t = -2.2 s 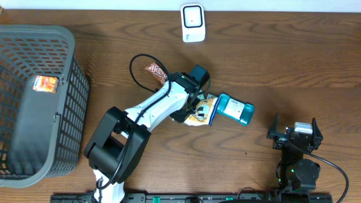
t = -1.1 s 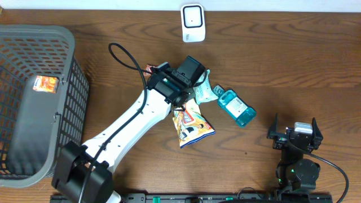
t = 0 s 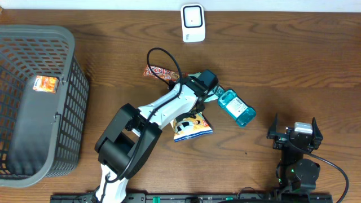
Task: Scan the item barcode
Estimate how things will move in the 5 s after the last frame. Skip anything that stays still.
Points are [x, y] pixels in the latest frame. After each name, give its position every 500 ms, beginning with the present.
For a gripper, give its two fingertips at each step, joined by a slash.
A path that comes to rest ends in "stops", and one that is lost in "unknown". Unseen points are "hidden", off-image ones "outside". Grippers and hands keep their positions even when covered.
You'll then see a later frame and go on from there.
large yellow printed bag: [187, 112] [182, 117] [182, 119] [182, 120] [182, 121] [182, 121] [179, 120] stops
robot's left gripper: [177, 115]/[191, 109] [174, 90]/[181, 86] [172, 107]/[173, 106] [168, 110]/[169, 110] [163, 96]/[169, 92] [155, 119]/[158, 116] [150, 127]/[154, 123] [145, 116]/[163, 101] [91, 70]/[125, 56] outside/[4, 75] [17, 111]/[32, 85]

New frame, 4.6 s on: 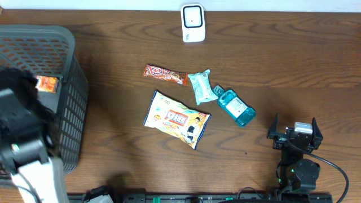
small orange packet: [46, 84] [46, 84] [46, 84] hidden hidden hidden hidden [91, 56] [160, 78] [211, 107] [220, 118]
robot's left gripper: outside/[2, 77] [21, 111]/[35, 85] [40, 109]/[51, 85] [44, 102]/[54, 78] [47, 99]/[56, 76] [51, 86]/[53, 82] [46, 98]/[48, 95] [36, 65]/[38, 62] [177, 86]/[181, 85] [210, 118]/[213, 117] [211, 119]/[228, 116]

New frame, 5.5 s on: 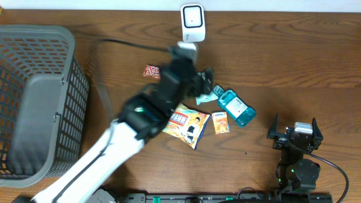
robot's left gripper: [178, 62]/[210, 67] [76, 7]/[127, 9] [75, 13]/[124, 16] [7, 44]/[71, 40] outside/[35, 123] outside/[35, 156] outside/[40, 157] outside/[41, 172] stops
robot's right gripper: [278, 114]/[311, 118] [278, 114]/[311, 118] [278, 114]/[311, 118] [277, 114]/[311, 118] [255, 115]/[271, 117] [242, 126]/[247, 125] [242, 126]/[246, 126] [242, 126]/[242, 126] [227, 124]/[227, 124] [216, 113]/[216, 113] [217, 121]/[217, 121]

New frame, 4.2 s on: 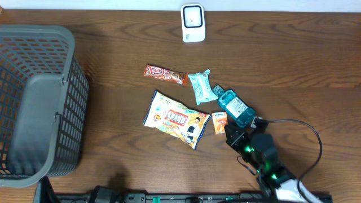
robot's left gripper: outside/[42, 173] outside/[42, 174] outside/[42, 173] outside/[43, 173] outside/[43, 173] outside/[40, 181] outside/[36, 189] outside outside stops
robot's right gripper: [226, 127]/[226, 127] [215, 117]/[215, 117] [217, 119]/[217, 119] [220, 118]/[220, 118] [217, 125]/[217, 125] [225, 114]/[225, 114] [224, 128]/[224, 128] [216, 113]/[236, 125] [223, 131]/[231, 146] [224, 132]/[224, 134] [224, 129]/[224, 129]

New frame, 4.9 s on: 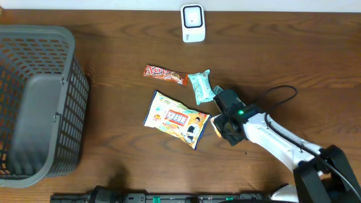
small orange packet: [220, 125] [220, 124] [221, 123] [221, 123] [220, 120] [219, 119] [217, 121] [215, 123] [213, 127] [212, 133] [211, 140]
robot's left gripper: outside outside outside outside outside outside outside outside outside outside [30, 136]/[83, 140]
robot's right gripper: [224, 131]/[224, 131] [217, 117]/[224, 122] [223, 125]/[232, 130] [223, 125]/[234, 131] [223, 121]/[239, 128] [219, 115]/[241, 126] [225, 120]/[228, 122] [226, 124]/[226, 124] [216, 140]/[216, 140] [215, 146]/[215, 146] [215, 146]/[215, 146]

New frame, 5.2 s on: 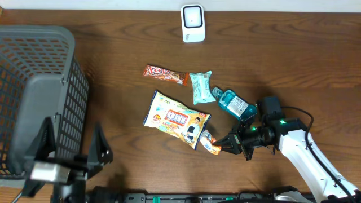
small orange packet: [210, 143] [213, 148] [214, 151] [214, 151] [212, 150] [214, 145] [222, 137] [209, 140] [207, 142] [204, 144] [202, 142]
robot's left gripper: [50, 117]/[96, 121] [80, 110]/[117, 112] [86, 119]/[122, 124] [88, 122]/[123, 127] [97, 122]/[131, 132] [105, 118]/[139, 131] [110, 113]/[139, 119] [110, 123]/[137, 124] stops
robot's right gripper: [215, 146]/[215, 146] [217, 145]/[218, 147] [221, 144]/[230, 154] [216, 150]/[226, 161] [209, 152]/[210, 152] [225, 154]/[226, 154] [229, 140]/[229, 140] [212, 145]/[212, 145] [208, 152]/[208, 152] [207, 148]/[207, 148] [206, 146]/[206, 146]

